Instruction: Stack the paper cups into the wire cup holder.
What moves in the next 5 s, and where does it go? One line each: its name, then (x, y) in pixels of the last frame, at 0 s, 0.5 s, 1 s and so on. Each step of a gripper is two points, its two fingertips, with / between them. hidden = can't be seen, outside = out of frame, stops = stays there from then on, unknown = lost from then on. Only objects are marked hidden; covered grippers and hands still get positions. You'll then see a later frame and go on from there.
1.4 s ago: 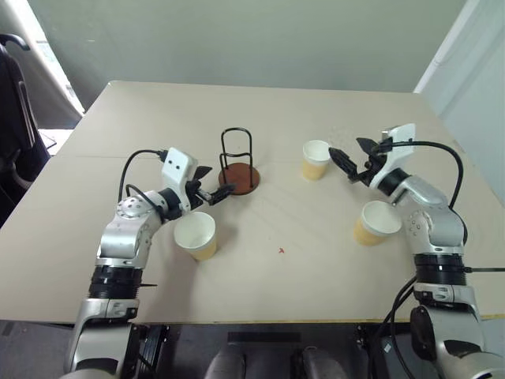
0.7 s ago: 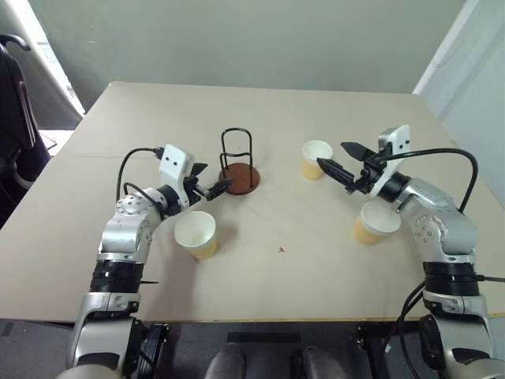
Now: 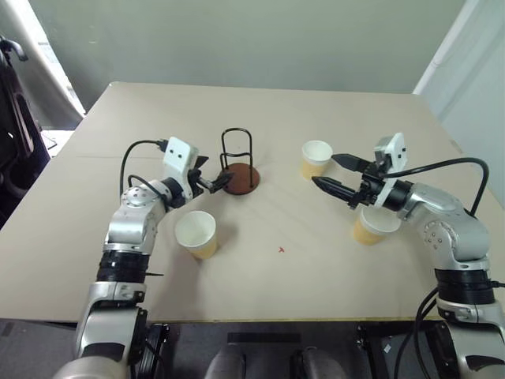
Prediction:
wire cup holder with round wooden base: (238, 164) (239, 164) (239, 164) (248, 165) (269, 168) (284, 194) (292, 215) (286, 223) stops
left gripper: (209, 157)/(234, 174) (218, 162)/(234, 173) (227, 167)/(234, 172) (238, 169)/(242, 172) (257, 169)/(261, 173) (272, 191)/(274, 196) (281, 209)/(282, 214) (279, 204)/(280, 235) (273, 195)/(273, 226) (268, 187)/(271, 217) (268, 185)/(273, 215)
right gripper: (331, 156)/(311, 178) (330, 157)/(310, 178) (329, 157)/(310, 179) (334, 158)/(316, 182) (346, 159)/(333, 188) (371, 153)/(357, 185) (382, 151)/(366, 183) (380, 148)/(364, 181) (339, 140)/(324, 171) (321, 148)/(309, 181) (318, 152)/(309, 178)

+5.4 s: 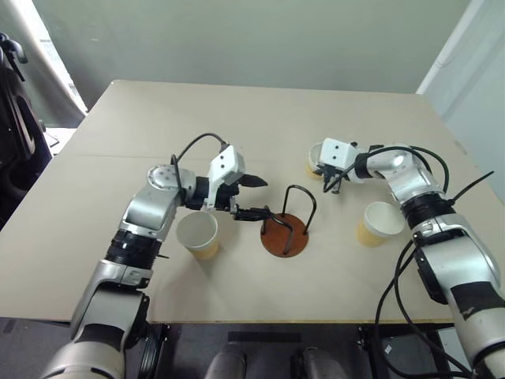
yellow and white paper cup: (320, 161) (322, 149) (315, 147) (307, 167) (303, 197) (287, 216) stops
left gripper: (268, 184)/(273, 214) (260, 185)/(264, 215) (256, 180)/(259, 211) (257, 173)/(260, 204) (257, 173)/(260, 205) (257, 173)/(260, 205) (267, 175)/(270, 208) (271, 178)/(272, 212) (273, 182)/(271, 217) stops
right gripper: (317, 165)/(313, 172) (326, 150)/(317, 160) (326, 145)/(313, 157) (321, 165)/(307, 179) (315, 192)/(310, 210) (294, 186)/(294, 212) (327, 189)/(324, 211) (366, 202)/(363, 240) (382, 211)/(380, 251) (377, 221)/(376, 246) (380, 227)/(372, 237)

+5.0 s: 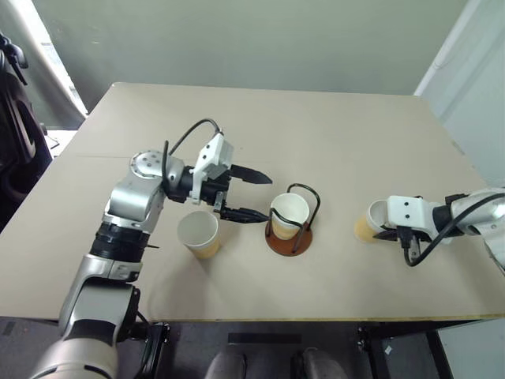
wire cup holder with round wooden base: (290, 223) (290, 223) (290, 223) (290, 223) (292, 222) (297, 224) (304, 231) stops
yellow and white paper cup: (288, 216) (288, 216) (288, 216) (288, 216) (292, 216) (296, 218) (304, 226) stops
yellow and white paper cup: (380, 222) (357, 170) (317, 144) (317, 169) (313, 190) (305, 207) (305, 222) stops
left gripper: (273, 182)/(271, 219) (270, 182)/(268, 219) (271, 185)/(269, 220) (265, 178)/(263, 213) (260, 172)/(259, 206) (260, 169)/(259, 204) (255, 171)/(255, 207) (235, 184)/(232, 223) (210, 208)/(202, 250) (198, 222)/(188, 264) (202, 230)/(192, 263)
right gripper: (380, 227)/(372, 237) (365, 174)/(352, 187) (329, 148)/(312, 164) (327, 172)/(312, 188) (321, 193)/(311, 208) (310, 200)/(310, 222) (296, 193)/(301, 226) (296, 177)/(297, 208) (302, 174)/(302, 206) (318, 191)/(322, 225) (330, 199)/(335, 232)

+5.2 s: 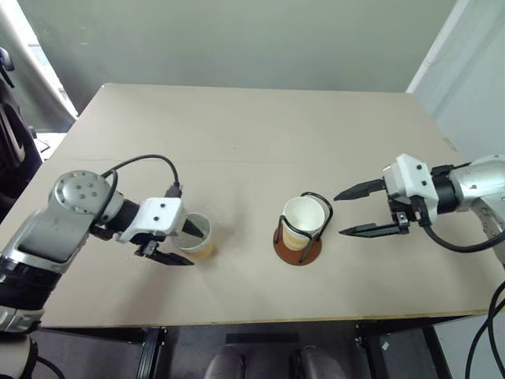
yellow and white paper cup: (193, 236) (215, 213) (244, 184) (268, 166) (300, 163) (312, 184) (310, 196) (304, 208) (305, 220) stops
left gripper: (204, 236)/(195, 264) (222, 218)/(220, 236) (247, 190)/(251, 203) (268, 170)/(275, 183) (298, 165)/(305, 181) (309, 186)/(313, 201) (306, 198)/(309, 214) (305, 208)/(301, 226) (325, 200)/(301, 232) (339, 178)/(314, 217) (273, 133)/(283, 165)
right gripper: (333, 199)/(339, 232) (343, 197)/(347, 230) (354, 196)/(356, 229) (358, 190)/(359, 233) (358, 186)/(359, 232) (363, 181)/(362, 227) (366, 183)/(363, 229) (367, 184)/(365, 230) (369, 183)/(366, 229) (372, 178)/(368, 223) (364, 170)/(345, 201)

